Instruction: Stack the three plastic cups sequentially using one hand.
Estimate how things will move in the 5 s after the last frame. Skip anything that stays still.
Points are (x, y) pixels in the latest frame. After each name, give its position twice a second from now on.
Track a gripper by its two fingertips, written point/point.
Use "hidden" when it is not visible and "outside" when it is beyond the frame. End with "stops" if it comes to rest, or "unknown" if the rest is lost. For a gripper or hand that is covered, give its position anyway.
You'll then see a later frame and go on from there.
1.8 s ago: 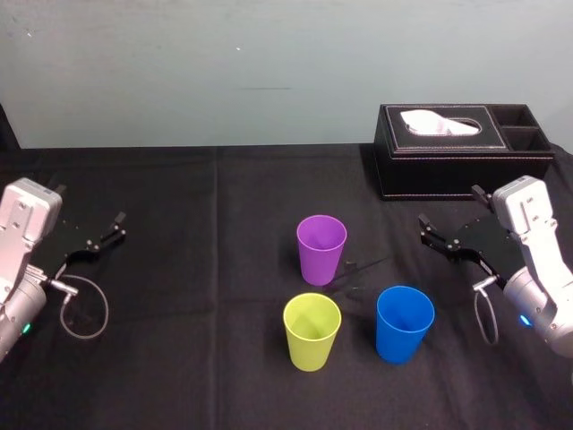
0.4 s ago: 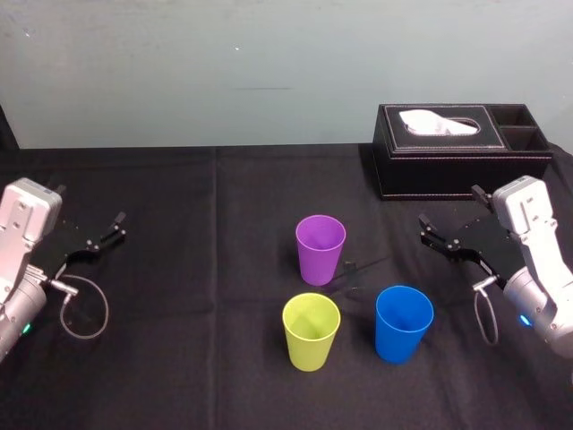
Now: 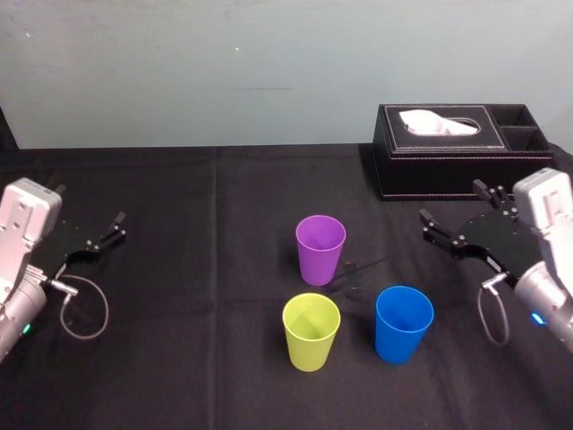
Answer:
robot's right gripper: (422, 207)/(471, 181) (445, 221)/(492, 190) (457, 282)/(496, 238) (445, 329)/(478, 279) (426, 349)/(455, 301) (415, 356)/(444, 309) (401, 351)/(430, 307) (385, 342)/(415, 299) (371, 329)/(401, 289) (375, 324)/(398, 293) (376, 323)/(398, 293)

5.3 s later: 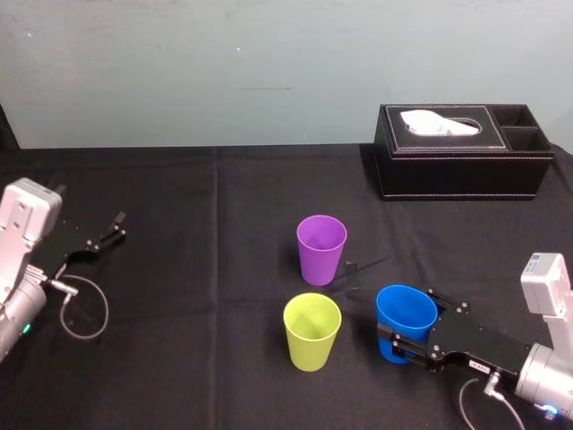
blue plastic cup: (404, 323) (413, 310) (407, 252) (367, 217) (348, 208) (337, 205) (329, 204) (327, 206) (326, 209) (324, 214) (323, 224)
robot's right gripper: (376, 323)/(398, 293) (383, 309)/(404, 279) (383, 250)/(405, 218) (336, 214)/(357, 183) (311, 202)/(333, 173) (306, 199)/(327, 171) (301, 202)/(322, 174) (299, 204)/(320, 177) (300, 207)/(321, 180) (298, 213)/(319, 187) (298, 221)/(318, 195)

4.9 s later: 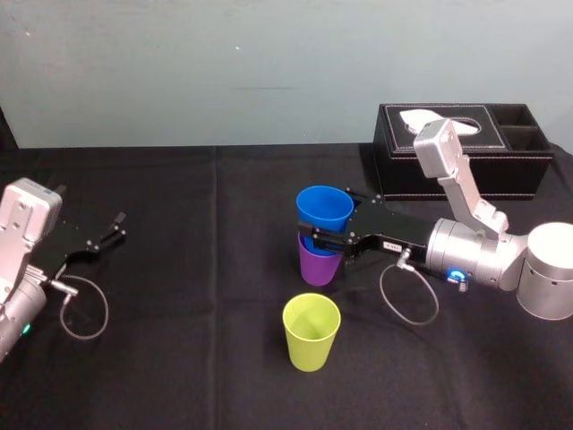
blue plastic cup: (323, 221) (321, 235) (320, 245) stops
robot's right gripper: (298, 221)/(318, 195) (295, 225)/(322, 191) (295, 226)/(323, 190) (295, 226)/(323, 190) (331, 232)/(355, 191) (357, 287)/(376, 242) (345, 341)/(361, 291) (337, 352)/(353, 301) (329, 352)/(346, 302) (316, 352)/(332, 301) (301, 351)/(317, 302)

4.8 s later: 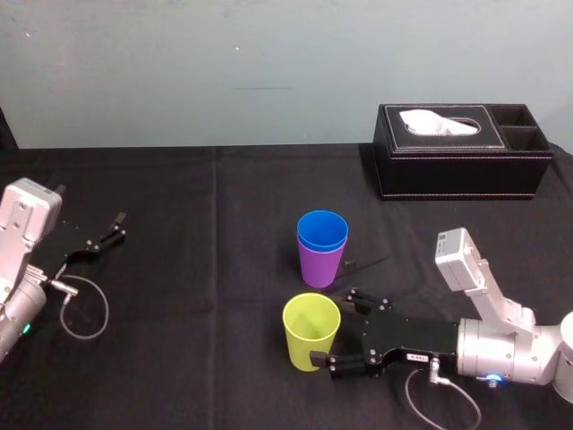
lime green plastic cup: (311, 331) (310, 331) (310, 331) (316, 306) (323, 273) (331, 241) (333, 216) (333, 193) (329, 194) (329, 199) (328, 205)
robot's right gripper: (307, 353)/(323, 303) (292, 350)/(309, 302) (293, 347)/(308, 305) (295, 343)/(306, 307) (299, 324)/(313, 288) (311, 256)/(329, 222) (315, 206)/(336, 176) (314, 190)/(336, 163) (310, 196)/(331, 171) (309, 200)/(331, 175) (308, 208)/(329, 184)

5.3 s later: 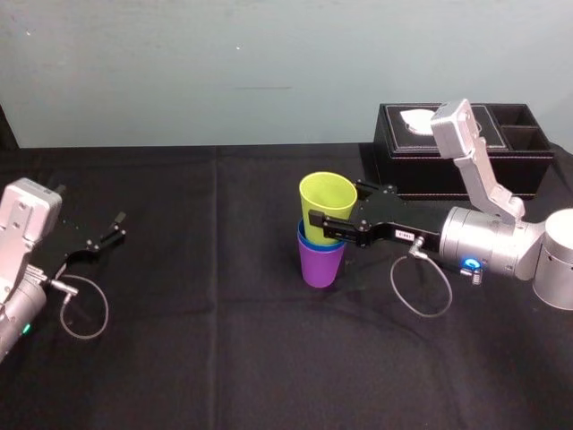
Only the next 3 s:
lime green plastic cup: (327, 209) (325, 223) (323, 236) stops
robot's right gripper: (307, 211)/(329, 187) (307, 215)/(328, 191) (305, 218)/(332, 187) (305, 219)/(333, 186) (317, 206)/(347, 174) (373, 190)/(407, 162) (403, 201)/(437, 177)

